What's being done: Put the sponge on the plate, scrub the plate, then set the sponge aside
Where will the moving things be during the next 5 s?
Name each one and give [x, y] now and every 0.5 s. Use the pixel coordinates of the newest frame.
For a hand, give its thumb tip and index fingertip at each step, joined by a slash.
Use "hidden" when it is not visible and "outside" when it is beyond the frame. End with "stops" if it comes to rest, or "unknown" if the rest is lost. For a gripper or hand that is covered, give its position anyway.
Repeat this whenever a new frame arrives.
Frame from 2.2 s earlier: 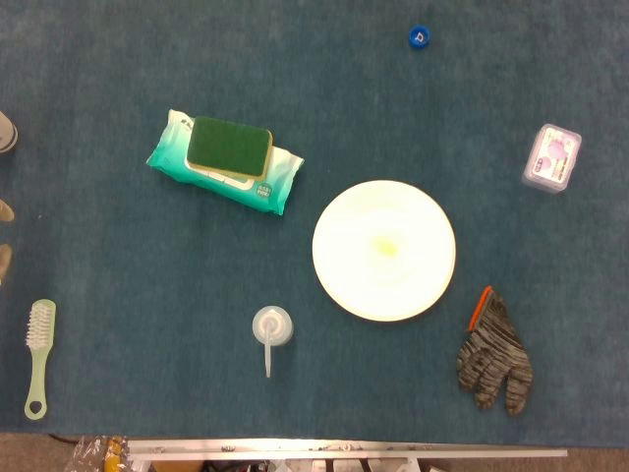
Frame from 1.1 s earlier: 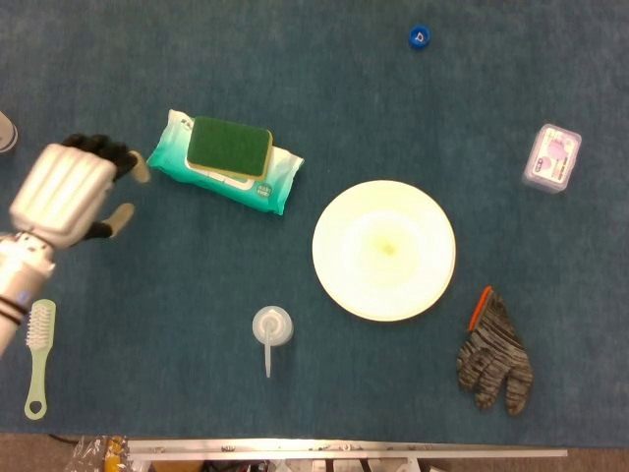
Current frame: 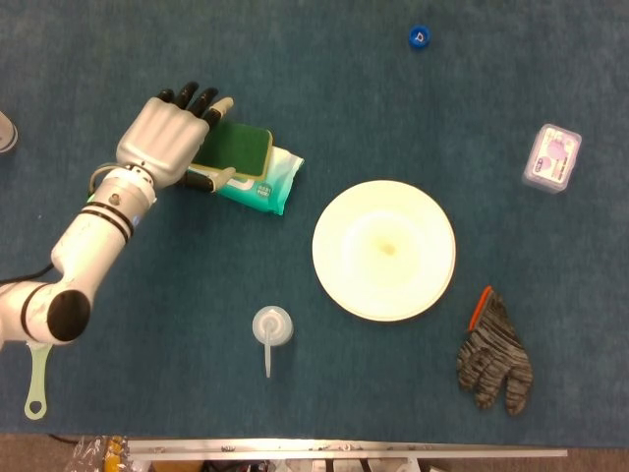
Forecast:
green and yellow sponge: [230, 148] [230, 148] [230, 148] [230, 148] [230, 148] [231, 150] [234, 156] [258, 191] [295, 225] [330, 242] [353, 250]
left robot hand: [232, 171]/[230, 101] [232, 168]/[224, 100] [195, 182]/[226, 107] [189, 182]/[228, 107] [194, 176]/[225, 110] [198, 173]/[223, 114] [203, 179]/[224, 121] [223, 212]/[249, 156] [257, 241]/[293, 191] [295, 255]/[332, 208] [321, 260]/[358, 217]

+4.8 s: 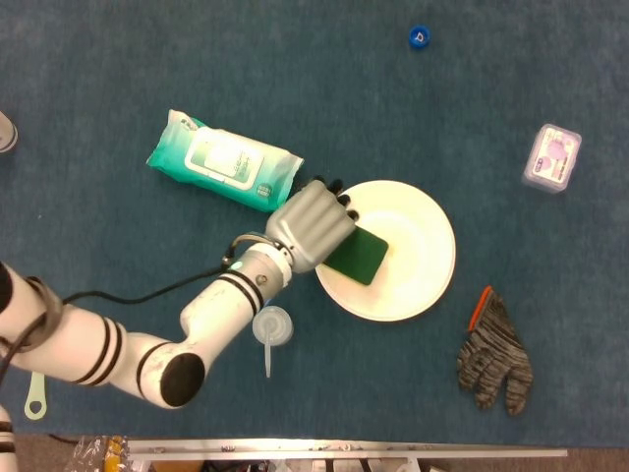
green and yellow sponge: [347, 250] [360, 250] [374, 244] stops
left robot hand: [314, 260]/[352, 216] [328, 261]/[365, 217] [336, 259]/[367, 199] [295, 217]/[322, 148] [219, 184]/[232, 104] [185, 171]/[183, 85] [187, 166]/[178, 88] [190, 172]/[186, 101] [200, 186]/[199, 116] [202, 193]/[205, 124] [196, 194]/[201, 126]
right robot hand: outside outside outside outside [569, 183]/[574, 145] [501, 229]/[512, 175] [449, 252]/[465, 198] [412, 265]/[425, 209] [406, 270]/[408, 209] [397, 278]/[393, 214] [392, 283]/[388, 218]

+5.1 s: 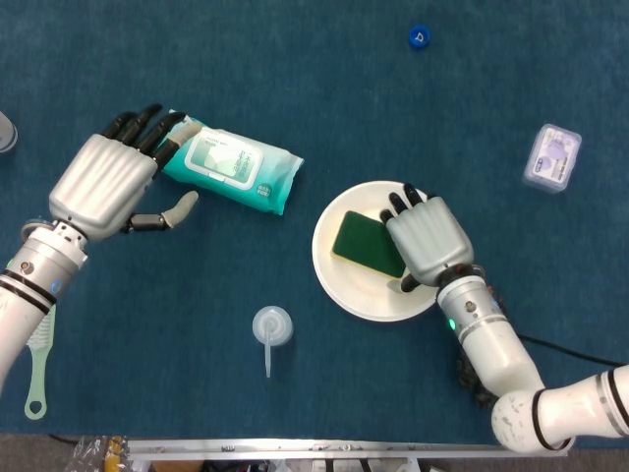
green and yellow sponge: [372, 245] [372, 245] [378, 245] [379, 220] [401, 227] [420, 227] [422, 236] [418, 230] [426, 229] [411, 237] [404, 237]
white round plate: [383, 251] [383, 251] [383, 251] [383, 251] [383, 251] [383, 251] [382, 252] [380, 252] [381, 252] [376, 254] [370, 255]
left robot hand: [195, 194]/[200, 126] [198, 194]/[202, 127] [194, 195]/[199, 128] [194, 198]/[200, 129] [197, 199]/[202, 131] [201, 200]/[206, 133] [200, 202]/[206, 134] [196, 202]/[202, 133] [201, 203]/[208, 133] stops
right robot hand: [391, 284]/[386, 219] [396, 281]/[388, 218] [402, 276]/[382, 216] [407, 249]/[383, 190] [431, 250]/[401, 194] [449, 250]/[418, 193] [447, 256]/[418, 203] [443, 251]/[412, 198] [449, 250]/[417, 195] [434, 258]/[401, 204] [428, 259]/[394, 204]

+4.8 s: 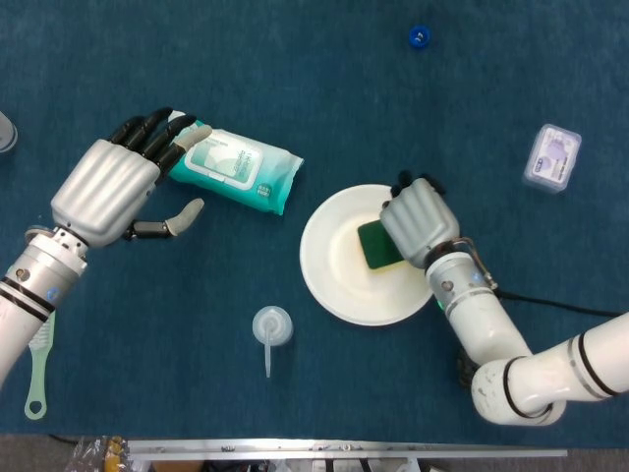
green and yellow sponge: [397, 241] [414, 232] [404, 237] [387, 247] [406, 227] [405, 215] [406, 198] [434, 176] [459, 166] [466, 164] [466, 164]
white round plate: [371, 255] [370, 255] [369, 256] [358, 263] stops
left robot hand: [200, 201]/[209, 129] [206, 205]/[215, 132] [203, 206]/[213, 131] [197, 205]/[205, 130] [206, 208]/[215, 132] [209, 209]/[219, 133] [207, 209]/[216, 132] [205, 209]/[214, 133] [203, 207]/[211, 131] [170, 191]/[171, 113] [98, 185]/[82, 106]
right robot hand: [421, 262]/[387, 207] [438, 255]/[405, 199] [428, 259]/[394, 204] [411, 268]/[375, 213] [430, 249]/[398, 192] [430, 237]/[398, 180] [428, 221]/[398, 164] [454, 202]/[429, 141] [478, 196]/[449, 114] [527, 191]/[503, 85] outside

